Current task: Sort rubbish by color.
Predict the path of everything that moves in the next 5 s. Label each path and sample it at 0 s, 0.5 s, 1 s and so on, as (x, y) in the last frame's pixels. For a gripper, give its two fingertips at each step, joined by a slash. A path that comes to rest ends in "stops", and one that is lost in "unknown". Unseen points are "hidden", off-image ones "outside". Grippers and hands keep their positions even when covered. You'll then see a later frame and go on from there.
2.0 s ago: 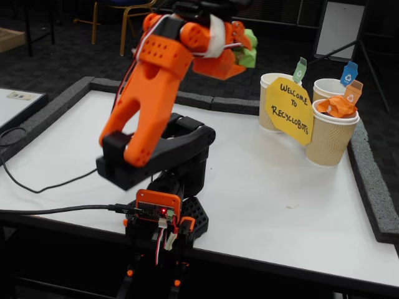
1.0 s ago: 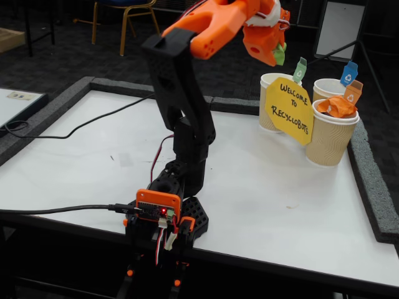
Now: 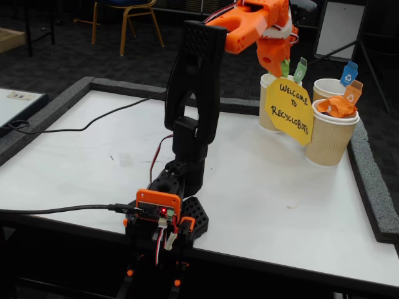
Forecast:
green crumpled paper: (279, 65) (279, 63) (279, 74) hidden hidden hidden hidden hidden hidden hidden hidden
orange robot gripper: (279, 77)/(287, 61) (279, 74)/(288, 59) (281, 73)/(294, 49) (277, 70)/(285, 55) (271, 66)/(276, 57) (251, 50)/(254, 41) (240, 51)/(242, 41) (203, 60)/(204, 49) (166, 68)/(166, 58) (141, 71)/(140, 61) (125, 70)/(124, 60)

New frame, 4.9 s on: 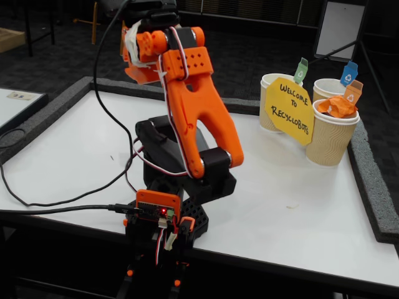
orange robot gripper: (126, 70)/(125, 60) (122, 70)/(121, 60) (145, 82)/(144, 70) (188, 85)/(192, 73) (241, 85)/(243, 76) (248, 89)/(251, 80) (245, 47)/(246, 39) (241, 51)/(242, 41) (226, 66)/(228, 55) (213, 100)/(216, 91) (201, 135)/(205, 126)

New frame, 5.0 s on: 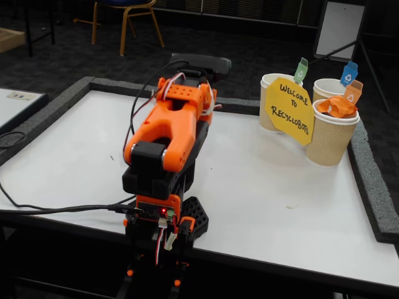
orange robot gripper: (201, 135)/(205, 126) (200, 145)/(204, 136) (199, 155)/(204, 145) stops

